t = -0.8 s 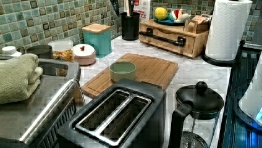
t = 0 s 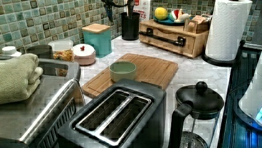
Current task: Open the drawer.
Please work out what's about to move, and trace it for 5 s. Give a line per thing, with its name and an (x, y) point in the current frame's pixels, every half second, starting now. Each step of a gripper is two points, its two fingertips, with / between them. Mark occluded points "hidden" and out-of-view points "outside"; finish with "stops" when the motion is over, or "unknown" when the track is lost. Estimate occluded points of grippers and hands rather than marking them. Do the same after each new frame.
robot gripper: (111, 22)/(130, 16) (122, 25)/(138, 19) (146, 25)/(160, 19) (151, 30)/(164, 23) (154, 34)/(166, 27) (152, 40)/(164, 32) (149, 45)/(162, 38) (150, 50)/(162, 42) (151, 52)/(163, 44) (151, 52)/(163, 45) (143, 54)/(155, 48)

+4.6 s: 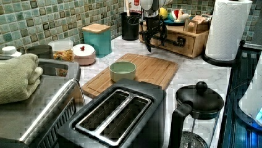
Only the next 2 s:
wooden drawer with black handle: (173, 38) (168, 41) (164, 43) (161, 45) (158, 45)
robot gripper: (150, 52)/(163, 45) (141, 55)/(153, 49) (132, 57)/(143, 53) (126, 59)/(137, 55) (122, 60)/(133, 56)

